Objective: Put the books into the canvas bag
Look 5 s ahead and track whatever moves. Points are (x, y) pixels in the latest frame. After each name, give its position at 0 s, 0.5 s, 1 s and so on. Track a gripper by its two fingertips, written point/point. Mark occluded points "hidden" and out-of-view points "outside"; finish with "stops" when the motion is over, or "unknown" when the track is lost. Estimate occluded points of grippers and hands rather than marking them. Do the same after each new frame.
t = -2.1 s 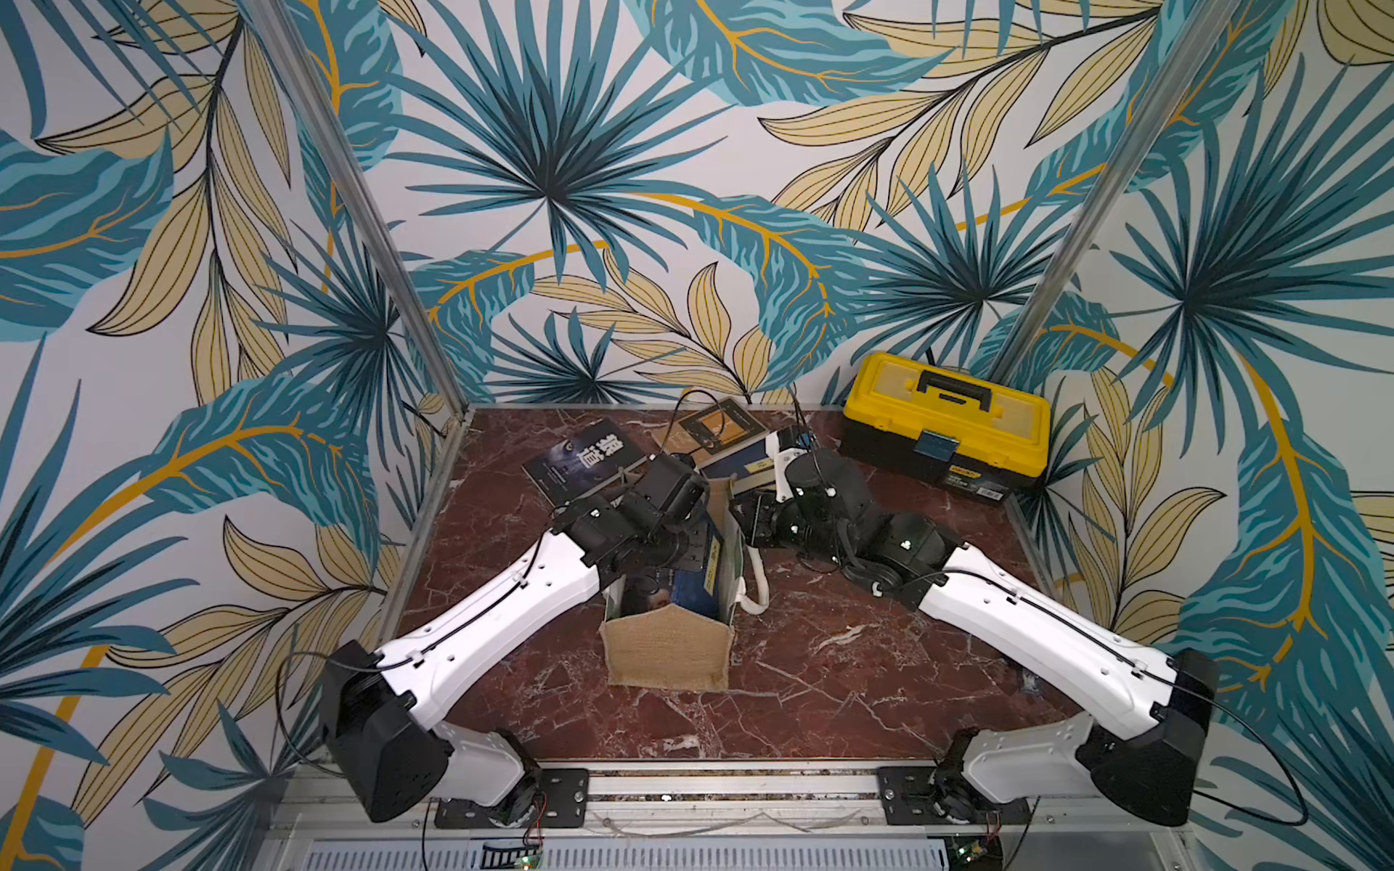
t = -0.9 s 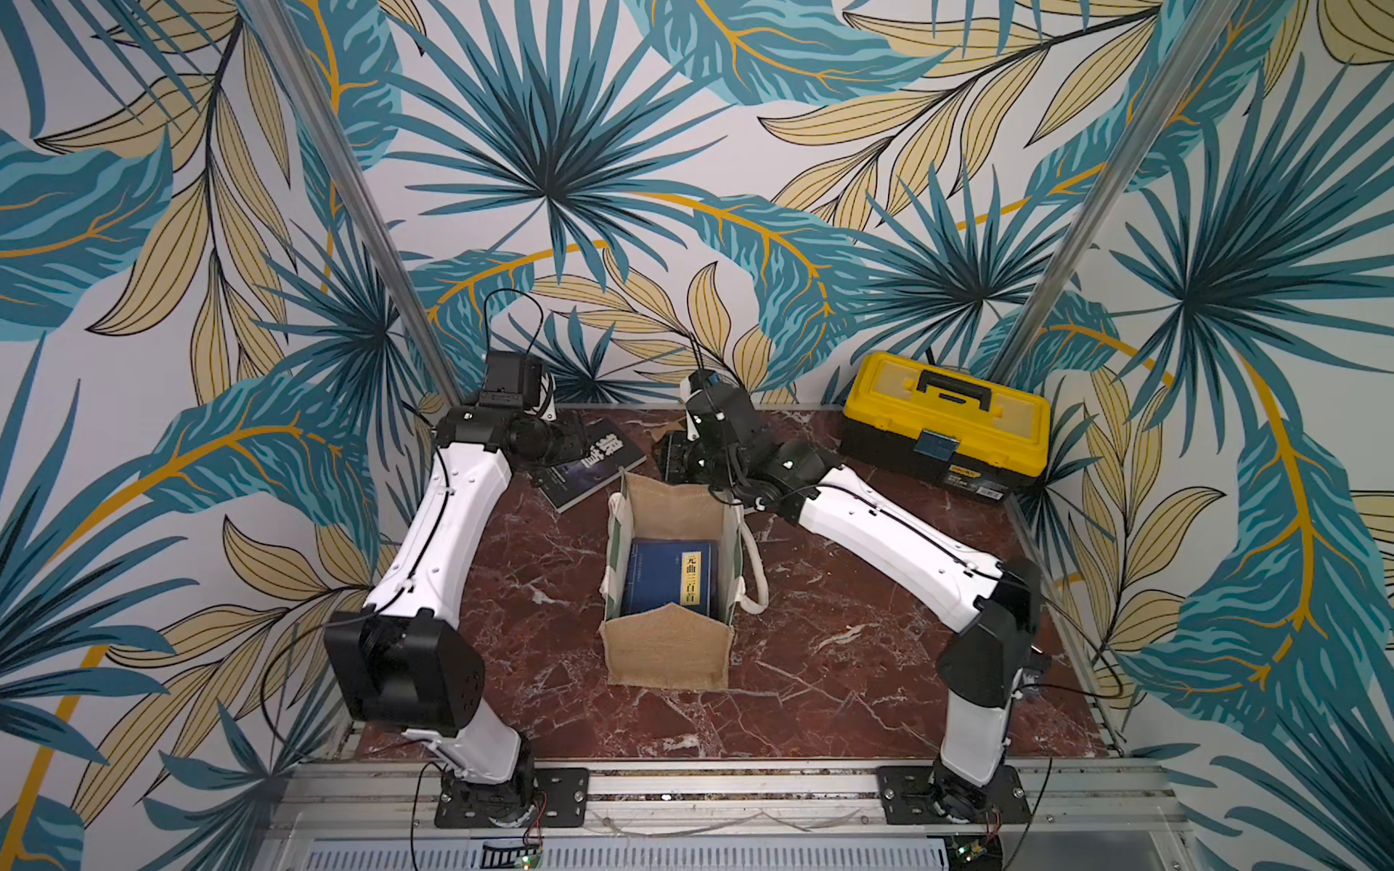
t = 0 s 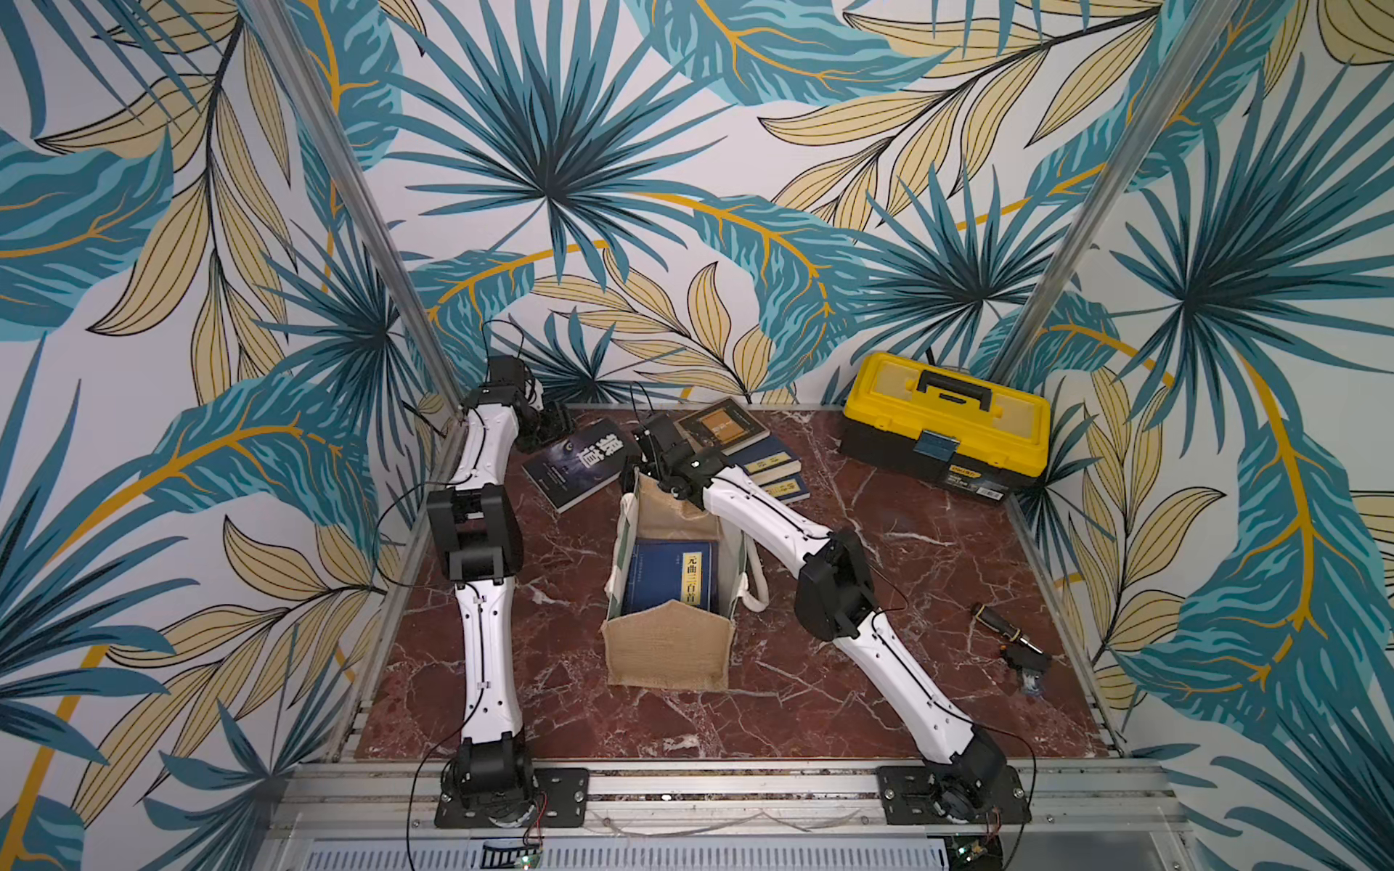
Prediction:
robot's left gripper: (550, 440)/(574, 427) (539, 449)/(563, 436) (539, 460)/(558, 447) (551, 499)/(568, 484) (563, 517)/(579, 504) (567, 542)/(582, 529) (549, 492)/(566, 477) (550, 492)/(566, 476) (555, 492)/(570, 476) (565, 496)/(579, 479) (572, 505)/(582, 491)
robot's right gripper: (619, 478)/(636, 481) (610, 469)/(629, 475) (608, 466)/(627, 473) (614, 481)/(630, 488) (615, 483)/(621, 485) (606, 517)/(615, 518) (626, 495)/(644, 500) (639, 486)/(658, 490) (638, 452)/(659, 460) (630, 467)/(644, 474) (634, 478)/(636, 479)

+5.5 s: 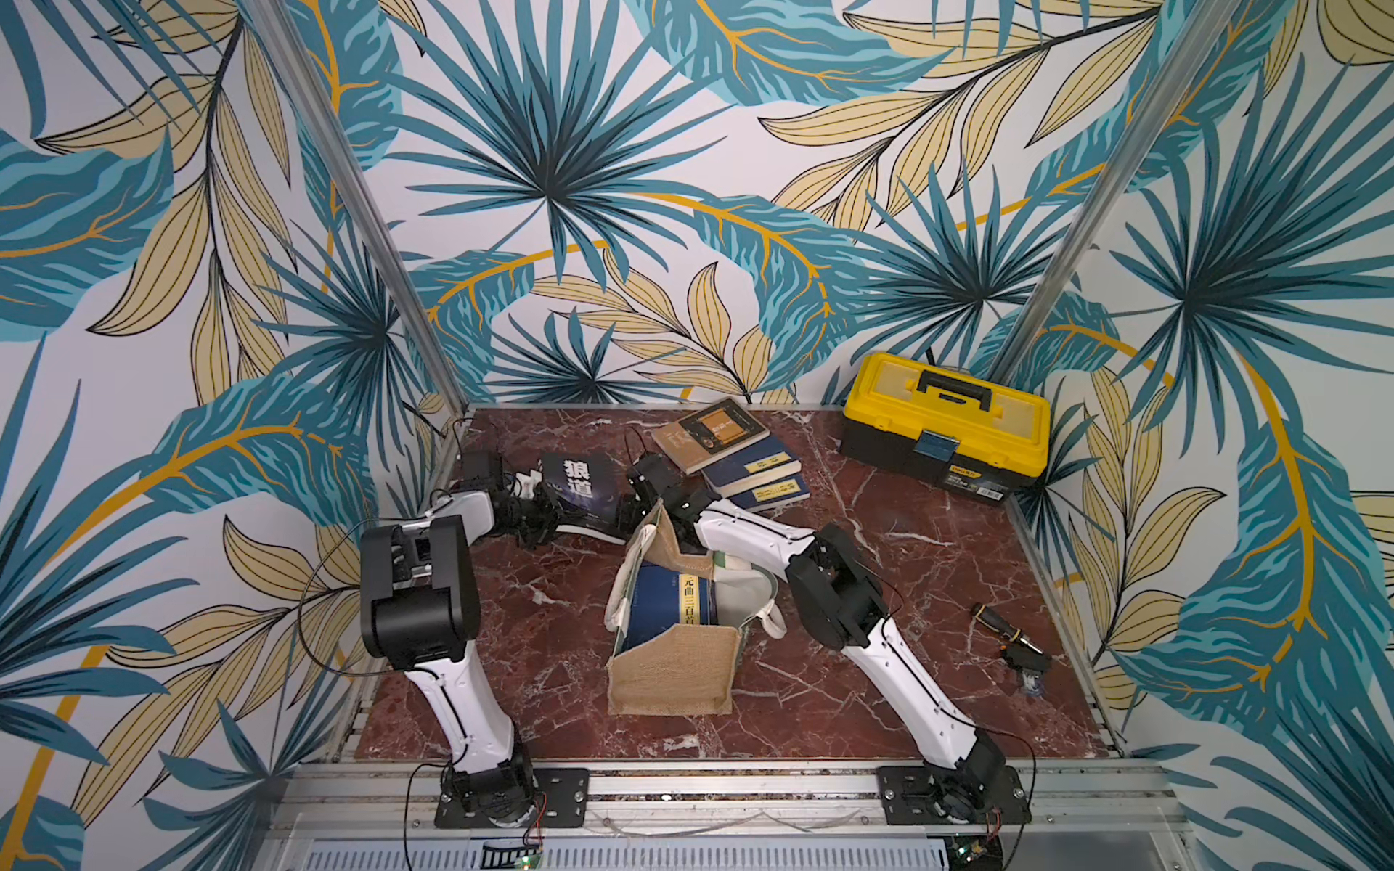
dark book with wolf cover: (577, 499) (560, 466) (564, 426) (617, 454) (657, 526) (671, 562) (680, 575) (685, 577) (689, 581) stops
robot's left gripper: (583, 518)/(587, 512) (572, 517)/(575, 513) (555, 465)/(559, 463) (626, 510)/(630, 510) (651, 579)/(656, 579) (649, 610)/(655, 611) (653, 626)/(660, 628) (664, 628)/(672, 629) (704, 627)/(711, 627) (685, 631)/(700, 628) (651, 580)/(679, 579)
robot's right gripper: (617, 517)/(619, 518) (625, 500)/(642, 501) (662, 426)/(687, 425) (716, 495)/(741, 497) (721, 542)/(744, 547) (734, 557)/(740, 558) stops

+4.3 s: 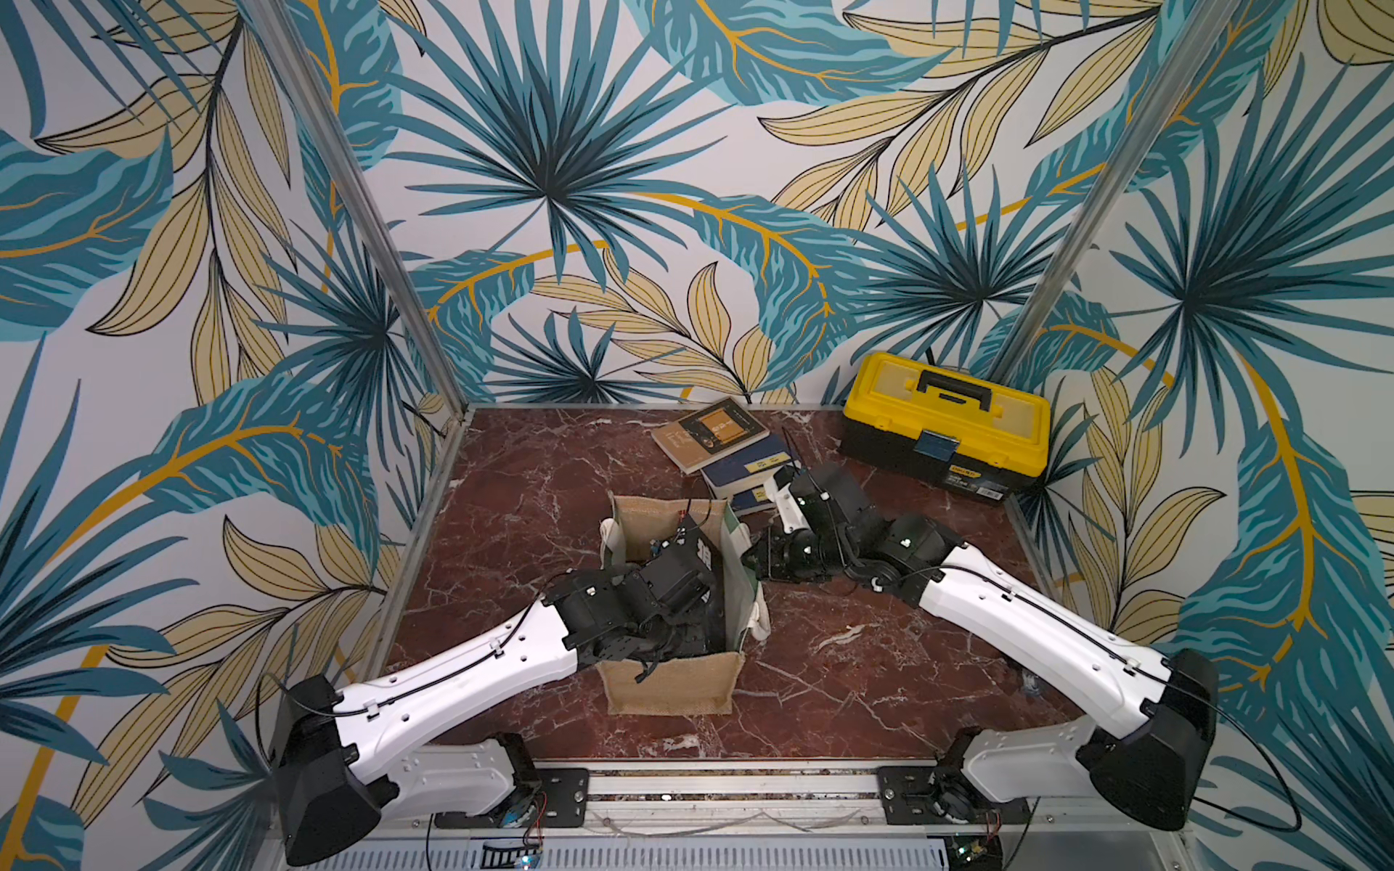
tan canvas bag: (675, 608) (675, 608) (675, 608) (675, 608) (674, 608) (656, 600) (592, 561) (576, 553) stops
dark book with wolf cover: (693, 586) (695, 590) (687, 595) (674, 603) (669, 603) (656, 595) (594, 554) (580, 547) (579, 547) (579, 547) hidden
robot's left gripper: (692, 636)/(698, 635) (664, 597)/(692, 595) (702, 581)/(719, 583) (655, 589)/(680, 591) (602, 556)/(642, 558) (590, 558)/(590, 558) (505, 525)/(505, 524) (553, 459)/(578, 457) (686, 427)/(717, 431) (696, 435)/(722, 434) (692, 446)/(717, 441)
robot's right gripper: (744, 560)/(744, 560) (744, 560)/(744, 560) (743, 559)/(743, 559) (742, 559)/(742, 559) (733, 556)/(733, 556) (709, 545)/(710, 545) (640, 492)/(650, 493) (696, 459)/(719, 461) (776, 449)/(800, 455) (788, 447)/(811, 455) (780, 456)/(798, 464)

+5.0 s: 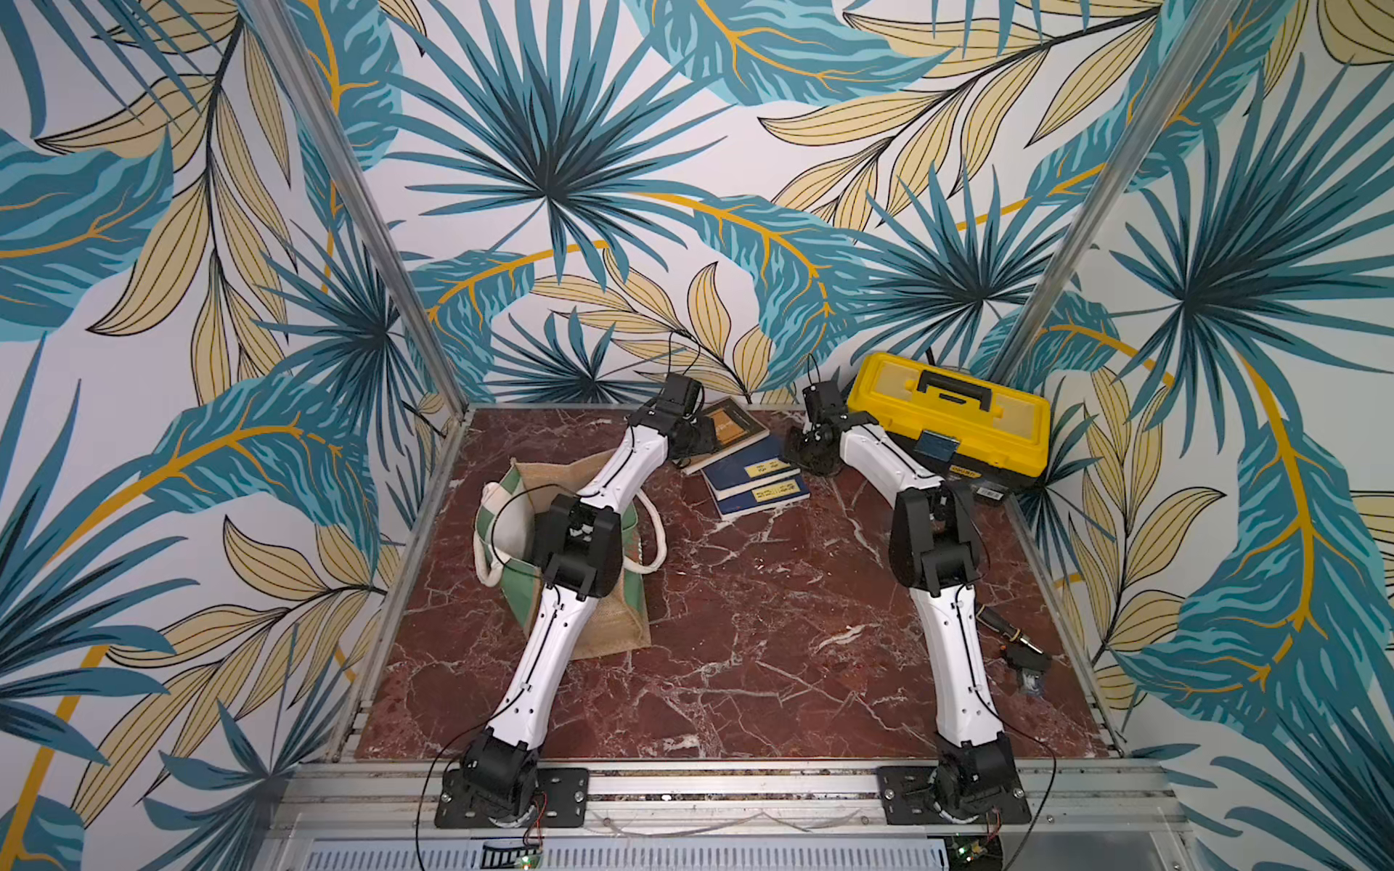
brown and black book: (710, 438) (712, 449) (714, 496) (711, 498) (710, 499) (721, 510) (740, 530) (759, 549) (769, 551) (774, 549) (722, 492)
blue book with yellow label: (745, 464) (743, 477) (754, 529) (755, 531) (756, 531) (760, 537) (766, 547) (772, 558) (778, 571) stops
blue book with yellow label: (756, 486) (754, 501) (764, 555) (764, 557) (764, 557) (771, 567) (783, 584) (795, 600) stops
robot's left gripper: (692, 446)/(717, 441) (703, 466)/(727, 461) (740, 544)/(765, 542) (755, 592)/(785, 595) (713, 474)/(746, 477) (682, 458)/(714, 457) (695, 484)/(721, 479) (723, 548)/(746, 543) (742, 552)/(756, 545) (754, 551)/(759, 549) (719, 512)/(724, 512)
robot's right gripper: (780, 456)/(799, 464) (785, 475)/(794, 480) (797, 522)/(807, 527) (818, 531)/(834, 538) (774, 519)/(793, 528) (737, 508)/(756, 519) (735, 510)/(756, 521) (780, 555)/(797, 562) (788, 568)/(802, 574) (792, 571)/(806, 577) (786, 524)/(804, 531)

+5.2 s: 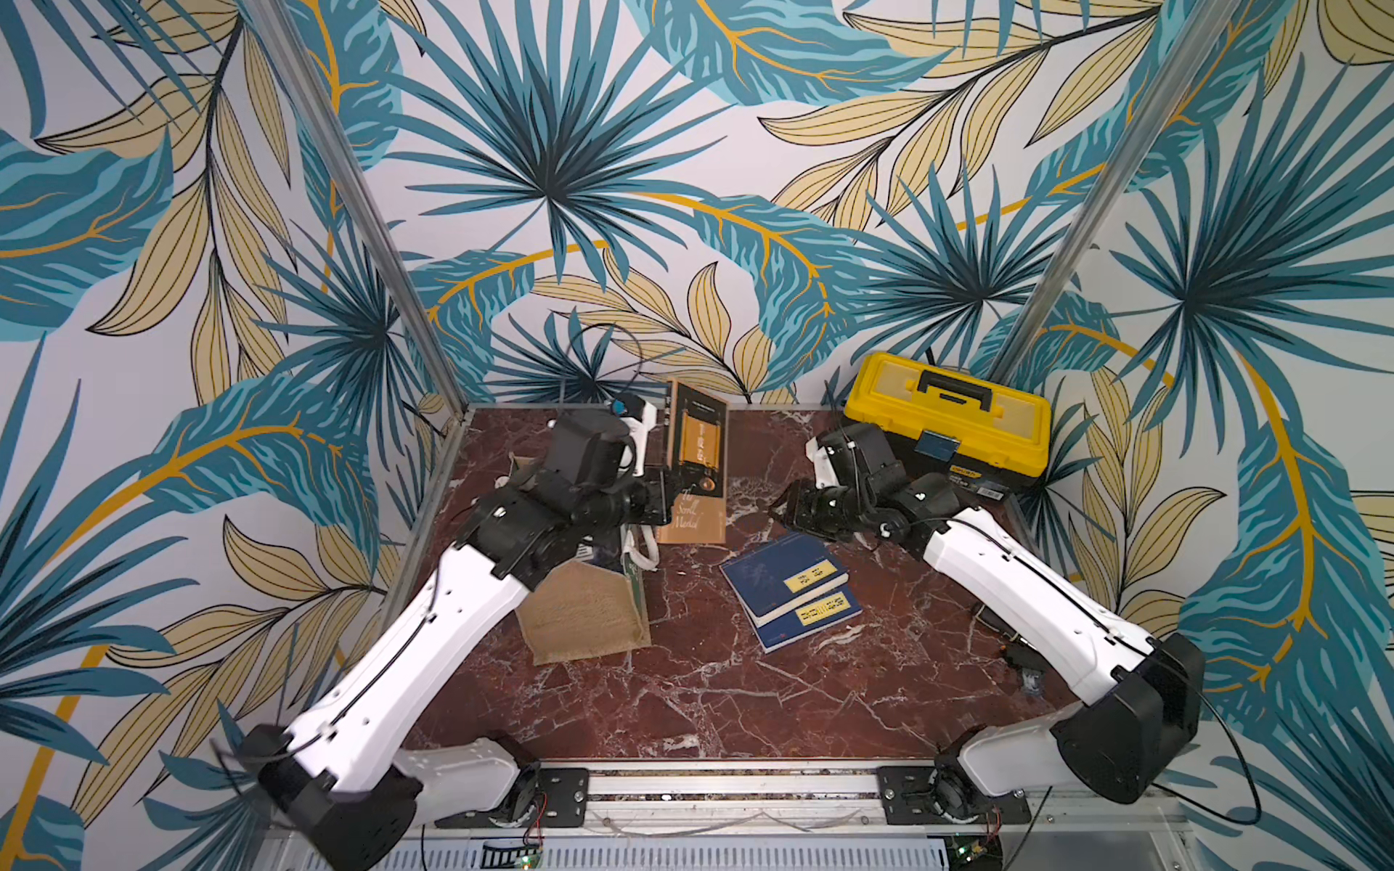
brown and black book: (695, 464) (534, 469) (496, 477) (541, 487) (592, 507) (604, 530) (612, 531) (608, 532) (599, 535) (584, 551) (584, 551)
robot's left gripper: (674, 482)/(681, 483) (507, 509)/(516, 508) (486, 515)/(495, 514) (533, 500)/(542, 500) (575, 530)/(582, 530) (580, 550)/(588, 549) (600, 542)/(606, 541) (586, 553)/(591, 550) (566, 549)/(588, 541) (555, 518)/(579, 511) (597, 515)/(621, 511)
robot's right gripper: (770, 511)/(789, 517) (647, 487)/(669, 490) (629, 515)/(653, 516) (633, 484)/(658, 486) (624, 516)/(628, 516) (650, 528)/(651, 528) (650, 527)/(650, 527) (646, 524)/(646, 524) (637, 517)/(642, 517) (636, 517)/(643, 517) (651, 513)/(672, 514)

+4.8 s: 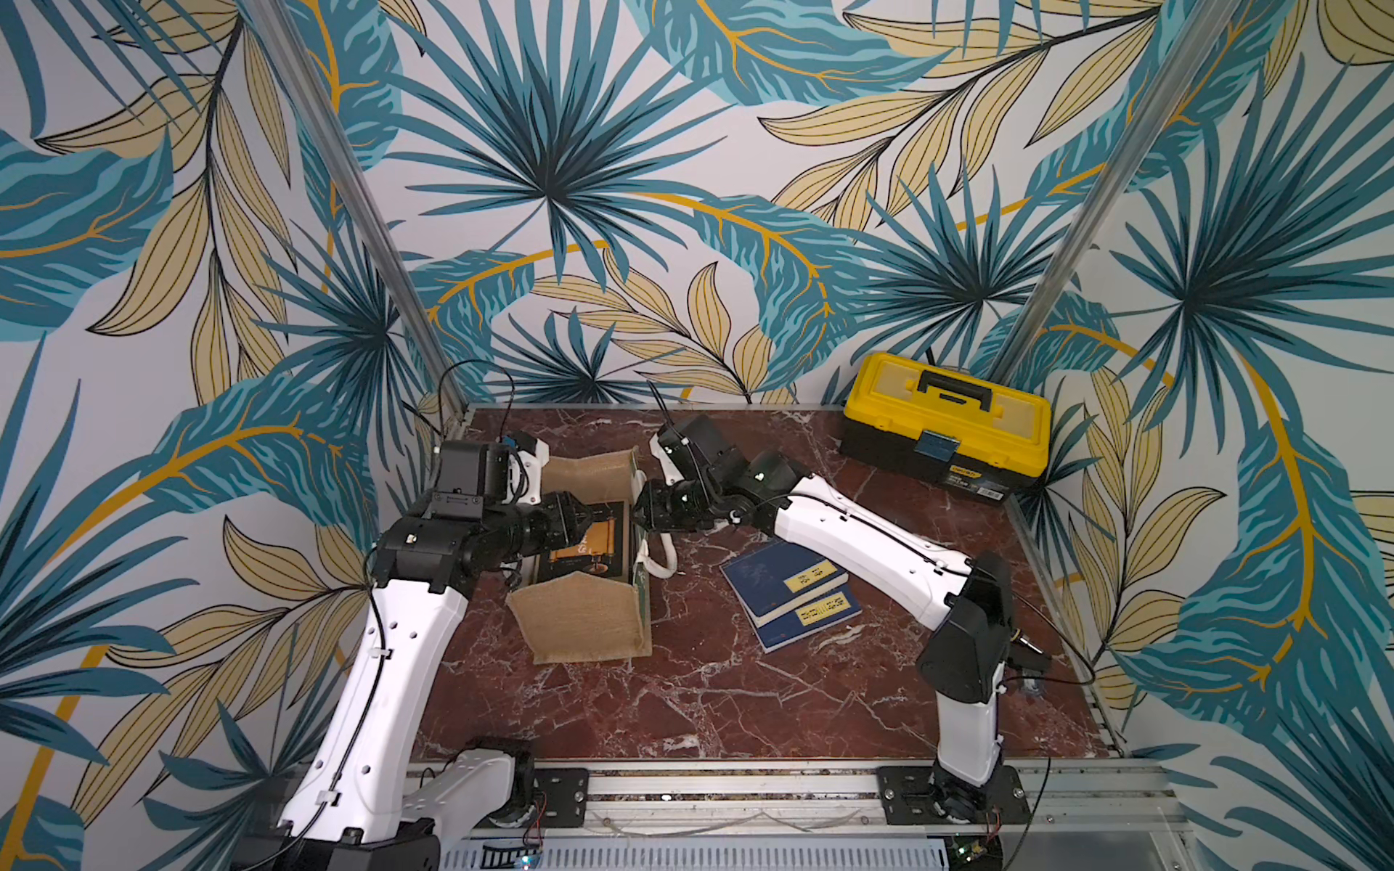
blue book with yellow label: (784, 575) (784, 575) (784, 575) (784, 575) (779, 571) (778, 564) (765, 554) (751, 546) stops
robot's left gripper: (570, 521)/(593, 515) (662, 515)/(688, 518) (738, 531)/(765, 536) (742, 547)/(768, 550) (736, 564)/(760, 564) (750, 608)/(776, 607) (721, 561)/(747, 558) (705, 542)/(728, 536) (716, 549)/(734, 542) (734, 542)/(744, 537) (736, 530)/(739, 529)
robot's right gripper: (632, 515)/(650, 516) (743, 524)/(765, 530) (795, 588)/(816, 601) (788, 595)/(805, 606) (794, 590)/(806, 598) (800, 581)/(808, 586) (794, 561)/(802, 566) (781, 545)/(788, 549) stops

